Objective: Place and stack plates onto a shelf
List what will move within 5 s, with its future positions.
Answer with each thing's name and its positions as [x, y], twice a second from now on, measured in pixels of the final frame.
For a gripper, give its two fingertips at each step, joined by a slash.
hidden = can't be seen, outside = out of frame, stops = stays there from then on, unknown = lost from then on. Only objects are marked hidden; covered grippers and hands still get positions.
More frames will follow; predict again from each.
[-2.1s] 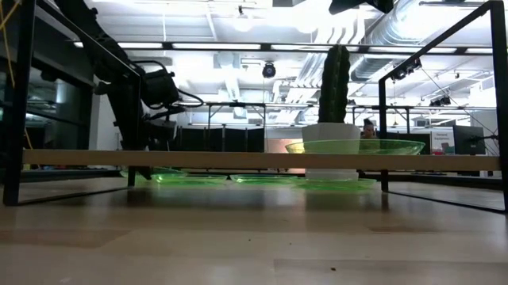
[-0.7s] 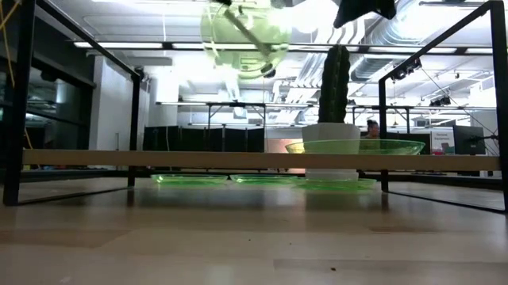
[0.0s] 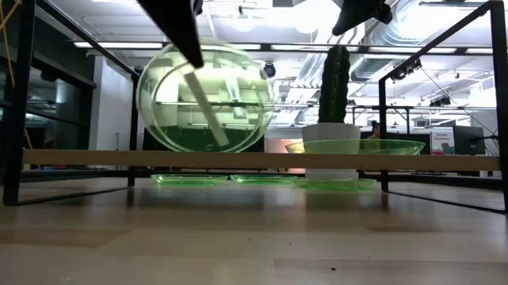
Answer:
translucent green plate: [206, 97] [187, 105] [195, 144] stops
translucent green plate: [190, 180] [190, 180] [190, 180] [190, 180] [190, 180] [190, 180] [190, 180] [192, 178] [198, 172] [214, 103] [234, 78]
robot's left gripper: [199, 68]/[199, 68] [181, 86]/[180, 86] [185, 96]/[181, 90] outside [187, 41]/[190, 34] [172, 125]/[179, 121] [161, 158]/[169, 156] [162, 178]/[170, 176] [171, 167]/[171, 167] [186, 99]/[186, 99] [213, 70]/[213, 70]
robot's right gripper: [334, 35]/[334, 35] [329, 31]/[329, 31] [329, 31]/[329, 31] [328, 29]/[328, 29] [314, 35]/[314, 35] [299, 50]/[299, 50] [319, 32]/[319, 32] [329, 35]/[329, 35] stops

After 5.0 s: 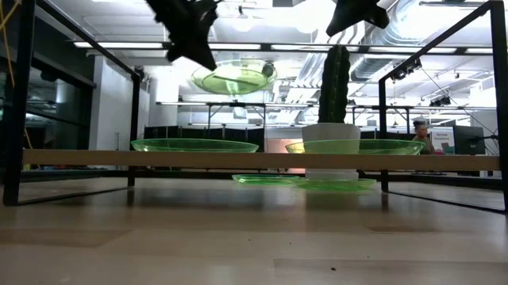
translucent green plate: [234, 78] [233, 89] [206, 113] [193, 123] [193, 134] [193, 143] stops
translucent green plate: [334, 184] [334, 184] [334, 184] [334, 184] [334, 184] [334, 184] [334, 184] [334, 184] [333, 184] [331, 184] [319, 160]
robot's left gripper: [213, 70]/[213, 70] [231, 72]/[231, 72] [217, 89]/[217, 89] [210, 91]/[210, 91] [213, 92]/[208, 89] [221, 77]/[221, 70] [226, 2]/outside [206, 12]/outside [201, 4]/outside stops
robot's right gripper: [329, 35]/[329, 35] [329, 35]/[329, 35] [328, 34]/[328, 34] [328, 34]/[328, 34] [328, 34]/[328, 34] [324, 32]/[324, 32] [344, 54]/[348, 57] [357, 100]/[369, 109] [360, 164]/[375, 171] [348, 183]/[362, 190] [360, 184]/[361, 184]

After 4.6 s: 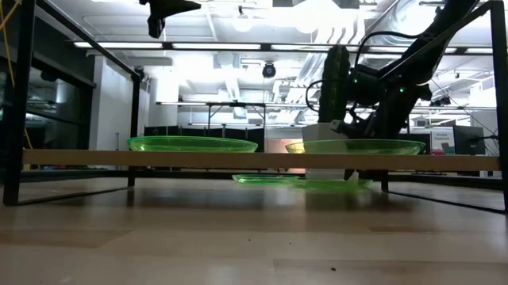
translucent green plate: [331, 184] [315, 154] [300, 124] [309, 113] [336, 116] [362, 118] [348, 119] [348, 123] [351, 144] stops
robot's right gripper: [350, 185]/[362, 190] [357, 174]/[357, 174] [337, 130]/[337, 130] [322, 68]/[322, 68] [334, 68]/[334, 68] [334, 96]/[334, 96] [325, 97]/[325, 97] [326, 97]/[326, 97] [321, 93]/[321, 101] [305, 37]/[309, 51] [297, 23]/[302, 44]

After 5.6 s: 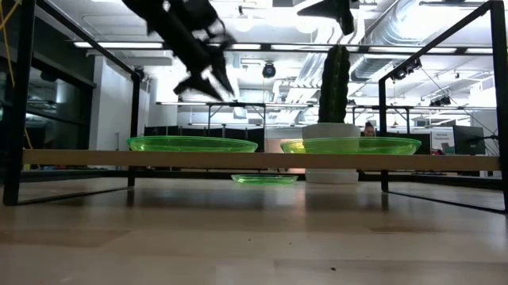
translucent green plate: [264, 179] [264, 179] [269, 179] [272, 179] [275, 178] [267, 148] [247, 95] [219, 82] [199, 111] [195, 124] [195, 135]
robot's left gripper: [222, 99]/[230, 93] [221, 160]/[232, 156] [228, 177]/[239, 173] [232, 180]/[243, 175] [240, 177]/[241, 176] [238, 142]/[238, 142] [225, 66]/[225, 66] [211, 65]/[211, 65] [195, 94]/[195, 94] [203, 88]/[203, 88] [207, 77]/[206, 69]
robot's right gripper: outside/[297, 14] outside/[298, 16] [293, 1]/[299, 20] [294, 2]/[300, 21] [294, 2]/[300, 21] [294, 2]/[299, 21] [293, 1]/[299, 19] [293, 3]/[300, 21] stops

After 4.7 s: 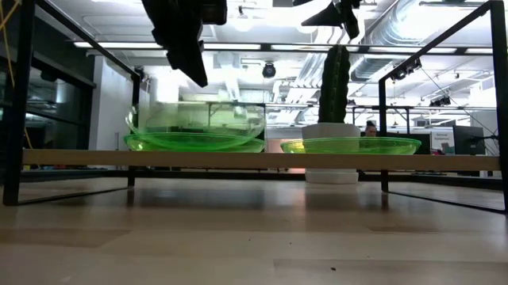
translucent green plate: [195, 127] [194, 140] stops
robot's left gripper: [203, 86]/[203, 83] [207, 60]/[207, 51] outside outside outside outside [134, 10]/[134, 10] [132, 21]/[132, 21] [135, 33]/[135, 33] stops
robot's right gripper: [294, 7]/[301, 23] [294, 7]/[301, 23] [294, 7]/[301, 24] [294, 7]/[301, 23] [293, 1]/[299, 18] [293, 1]/[299, 18] outside/[299, 18] outside/[302, 10] outside/[346, 3] [386, 15]/[385, 19] [396, 43]/[395, 43]

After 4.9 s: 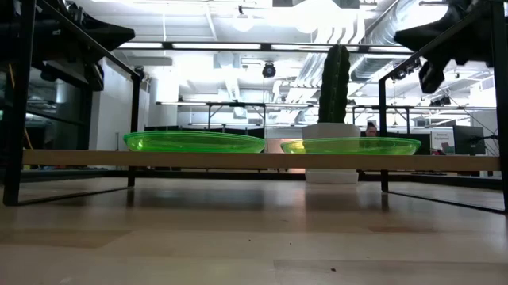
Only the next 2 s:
robot's right gripper: [394, 37]/[394, 37] [396, 73]/[396, 73] stops

